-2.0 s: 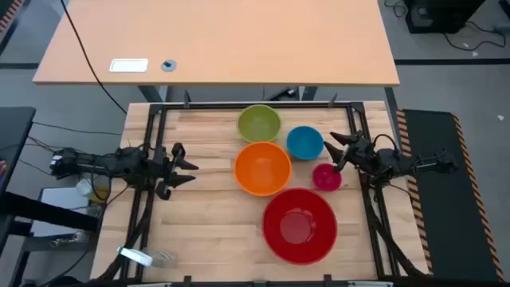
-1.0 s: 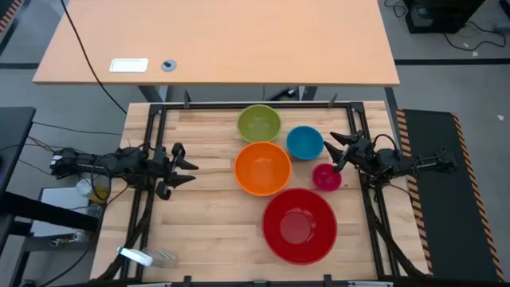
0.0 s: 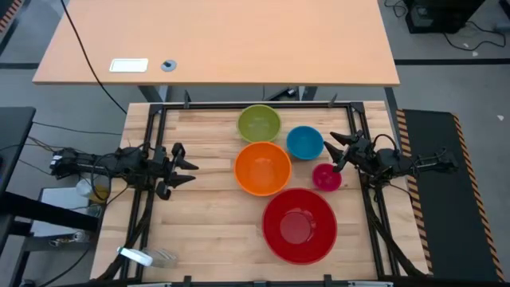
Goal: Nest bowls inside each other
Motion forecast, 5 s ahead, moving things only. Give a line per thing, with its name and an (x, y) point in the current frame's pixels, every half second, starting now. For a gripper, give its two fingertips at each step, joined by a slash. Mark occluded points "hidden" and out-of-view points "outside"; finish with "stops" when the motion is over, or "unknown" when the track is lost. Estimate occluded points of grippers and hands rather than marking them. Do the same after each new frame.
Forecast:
orange bowl: (263, 169) (263, 169) (263, 169) (263, 169) (263, 169) (263, 169) (265, 171) (263, 162) (295, 199) (306, 229) (307, 232)
robot's left gripper: (198, 169)/(195, 178) (195, 166)/(192, 175) (201, 165)/(198, 173) (210, 148)/(210, 154) (220, 153)/(222, 160) (222, 156)/(223, 163) stops
robot's right gripper: (324, 141)/(330, 133) (325, 141)/(330, 133) (326, 140)/(329, 133) (309, 134)/(313, 128) (289, 148)/(293, 140) (279, 150)/(282, 143) (276, 152)/(276, 151) (270, 138)/(270, 138) (283, 171)/(283, 170) (295, 201)/(295, 200) (300, 206)/(299, 197)

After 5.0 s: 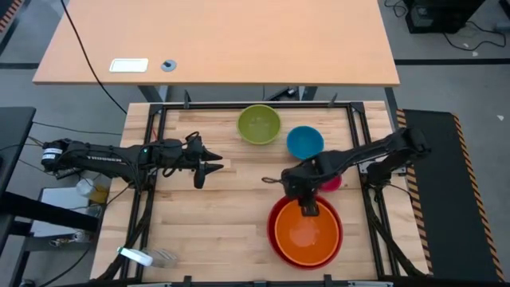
red bowl: (305, 230) (305, 230) (305, 230) (305, 230) (306, 231) (311, 239) (317, 247) (323, 255) (324, 255) (322, 250) (312, 228)
orange bowl: (307, 232) (307, 232) (307, 232) (307, 232) (308, 233) (312, 240) (316, 247) (323, 257) (325, 259) (319, 250) (310, 226)
green bowl: (259, 124) (259, 124) (259, 124) (260, 127) (266, 144) (282, 168) (299, 191) (314, 209) (327, 240) (320, 245) (309, 224)
robot's right gripper: (300, 206)/(299, 197) (302, 173)/(303, 162) (280, 145)/(283, 136) (276, 125)/(281, 120) (271, 123)/(271, 122) (259, 129)/(259, 128) (285, 165)/(285, 164) (302, 176)/(302, 175) (318, 219)/(318, 218) (310, 222)/(309, 221) (299, 201)/(297, 191)

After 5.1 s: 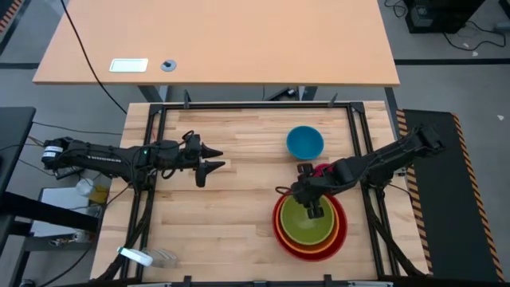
blue bowl: (305, 143) (305, 143) (305, 143) (305, 143) (305, 143) (305, 143) (306, 142) (307, 141) (302, 143) (300, 156) (304, 189)
robot's right gripper: (298, 202)/(296, 191) (306, 187)/(305, 175) (305, 192)/(305, 181) (302, 192)/(301, 180) (307, 191)/(306, 179) (302, 169)/(303, 159) (315, 136)/(320, 130) (317, 141)/(321, 136) (313, 129)/(313, 129) (299, 148)/(299, 148) (302, 196)/(302, 196)

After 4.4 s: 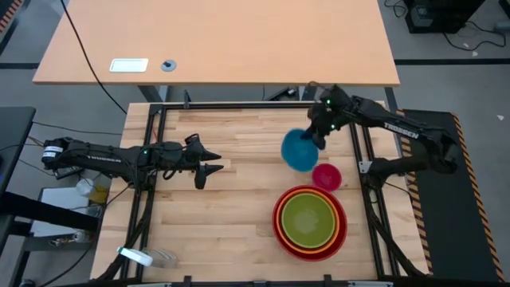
blue bowl: (300, 150) (303, 182) (306, 215) (307, 221) stops
small pink bowl: (327, 177) (327, 177) (327, 177) (327, 177) (327, 177) (327, 177) (327, 177) (327, 177) (327, 175) (314, 170) (311, 187)
robot's right gripper: (300, 138)/(300, 138) (301, 191)/(301, 191) (303, 203)/(303, 202) (305, 203)/(304, 195) (317, 173)/(319, 166) (324, 168)/(327, 162) (323, 165)/(328, 159) (329, 170)/(331, 162) (331, 169)/(332, 168) (317, 156)/(317, 156) (298, 156)/(297, 156)

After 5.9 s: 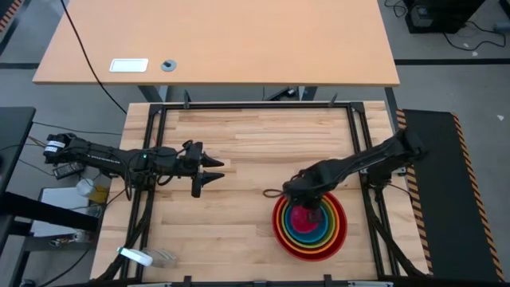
robot's left gripper: (224, 164)/(224, 174) (224, 165)/(224, 174) (224, 164)/(224, 174) (222, 163)/(222, 173) (215, 157)/(215, 169) (208, 159)/(208, 170) (207, 164)/(206, 174) (207, 166)/(206, 176) (208, 167)/(208, 178) (208, 167)/(208, 178) (205, 161)/(204, 171)
robot's right gripper: (307, 206)/(306, 203) (311, 214)/(310, 204) (312, 201)/(311, 188) (306, 186)/(306, 174) (301, 167)/(301, 156) (320, 147)/(321, 138) (321, 155)/(320, 146) (318, 154)/(317, 146) (311, 165)/(311, 157) stops

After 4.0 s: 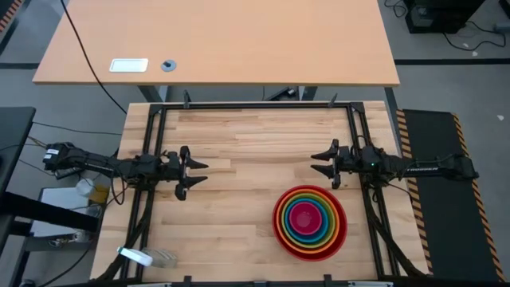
robot's left gripper: (208, 167)/(208, 178) (208, 167)/(208, 178) (205, 161)/(204, 171) (199, 154)/(200, 165) stops
robot's right gripper: (311, 165)/(311, 157) (311, 165)/(311, 157) (311, 165)/(311, 157) (311, 165)/(311, 157) (311, 165)/(311, 157) (311, 165)/(311, 157) (311, 157)/(313, 150) (315, 156)/(316, 147) (321, 156)/(321, 148) stops

